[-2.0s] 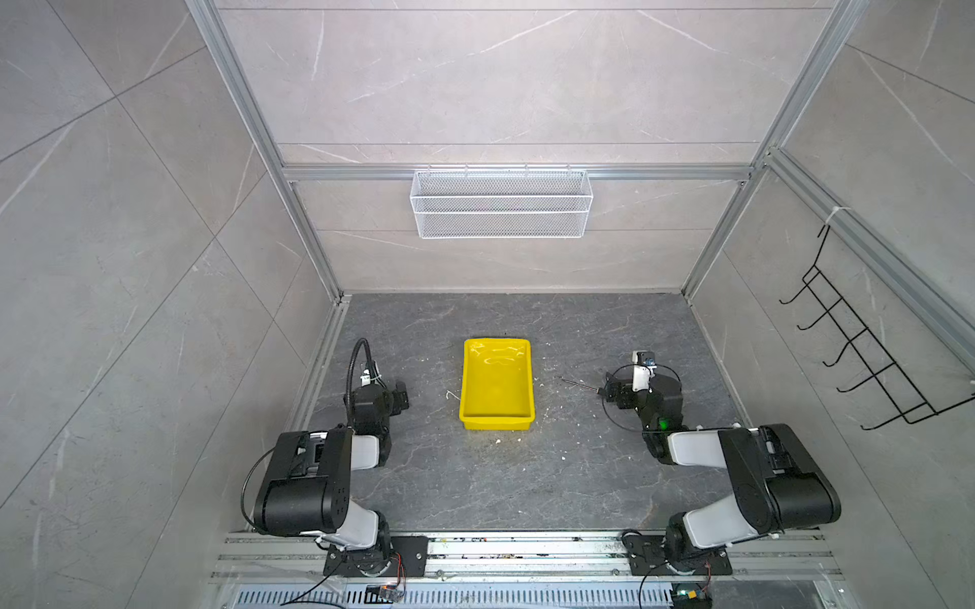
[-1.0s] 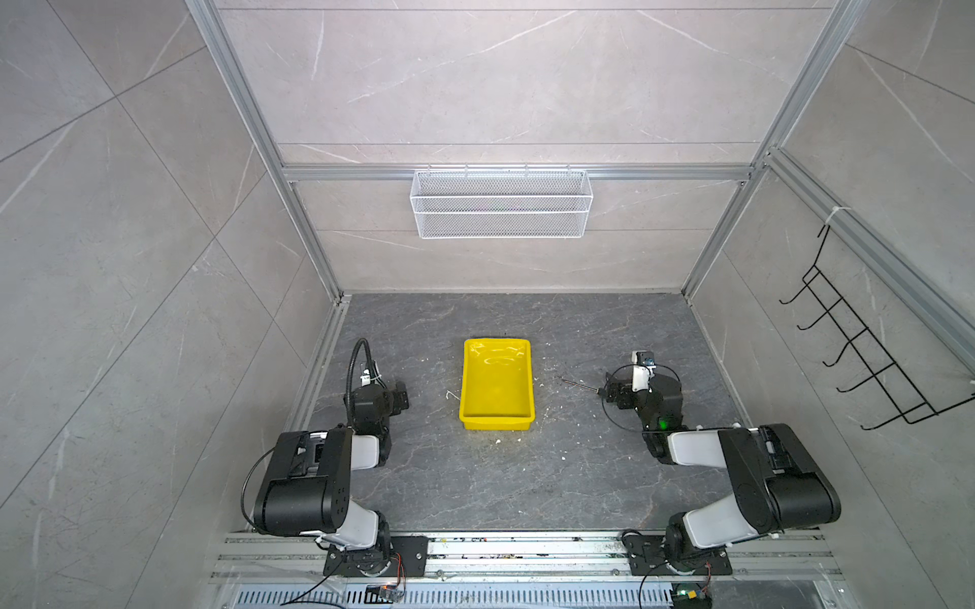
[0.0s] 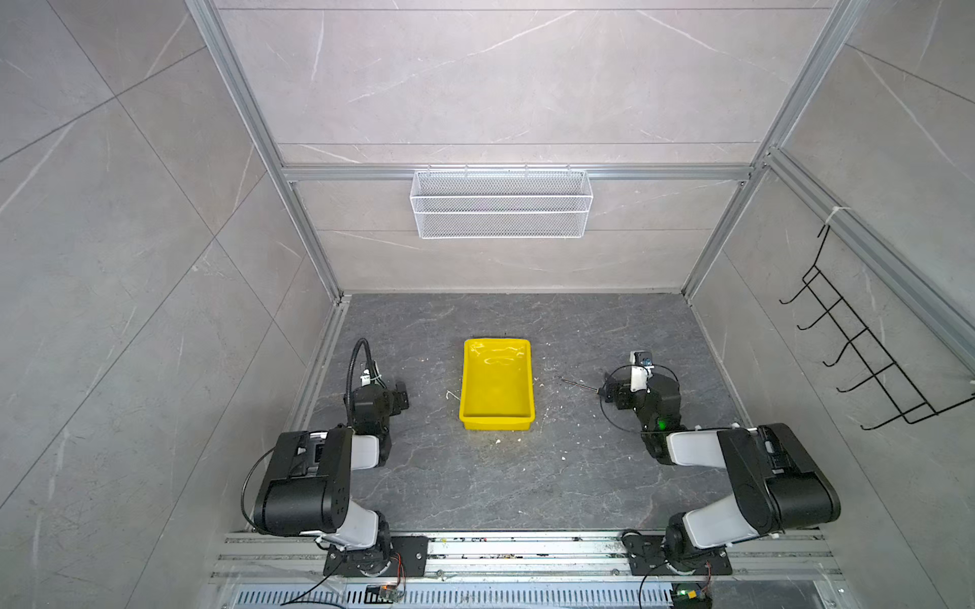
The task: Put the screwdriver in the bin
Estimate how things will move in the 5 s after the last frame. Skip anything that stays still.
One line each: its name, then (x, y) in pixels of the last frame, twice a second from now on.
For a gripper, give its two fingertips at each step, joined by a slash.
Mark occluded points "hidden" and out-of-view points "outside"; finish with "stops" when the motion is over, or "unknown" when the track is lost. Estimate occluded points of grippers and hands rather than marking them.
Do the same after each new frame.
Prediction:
black and yellow screwdriver: (606, 394) (606, 394) (606, 394) (606, 394) (606, 394) (606, 394) (605, 393) (608, 394) (609, 394) (611, 394) (591, 374)
left gripper: (376, 382)/(401, 382) (376, 382)/(401, 382) (381, 382)/(405, 382) (408, 366)/(426, 375) (438, 363)/(447, 385) (436, 362)/(445, 387) (437, 364)/(446, 388) (437, 364)/(446, 388) (431, 365)/(441, 388) (425, 369)/(435, 389) (422, 373)/(434, 390)
right gripper: (606, 376)/(631, 376) (606, 376)/(631, 376) (620, 343)/(643, 355) (615, 353)/(633, 350) (615, 372)/(627, 353) (603, 362)/(613, 341) (594, 383)/(606, 365) (591, 396)/(604, 378) (598, 398)/(611, 389) (603, 398)/(616, 394) (583, 380)/(595, 379)

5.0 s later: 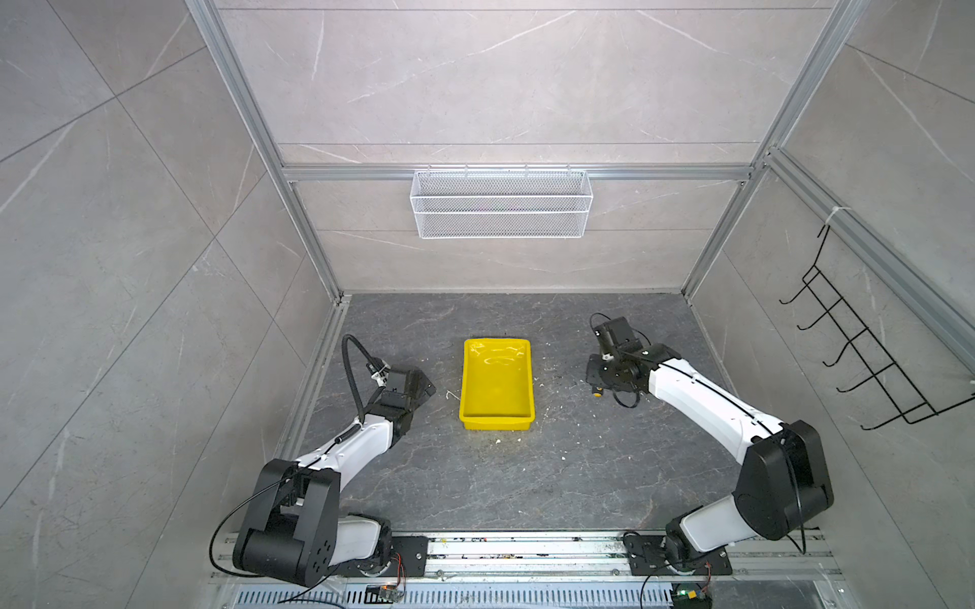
black and yellow screwdriver: (597, 375) (500, 364) (483, 379) (480, 382) (480, 382) (479, 381) (480, 383) (500, 387) (505, 388) (518, 399) (517, 400)
left gripper: (422, 373)/(434, 390) (421, 371)/(433, 390) (422, 373)/(434, 390) (422, 372)/(434, 390) (424, 370)/(434, 390) (424, 370)/(434, 390) (424, 370)/(434, 390) (424, 370)/(434, 390) (424, 370)/(434, 390) (423, 369)/(434, 387) (418, 359)/(432, 370)
right gripper: (590, 381)/(602, 379) (492, 373)/(504, 373) (475, 388)/(487, 388) (485, 383)/(493, 372) (574, 375)/(580, 358) (479, 371)/(485, 358) (469, 372)/(475, 360) (483, 375)/(489, 363) (491, 369)/(498, 358) (501, 376)/(508, 365) (578, 385)/(596, 381)

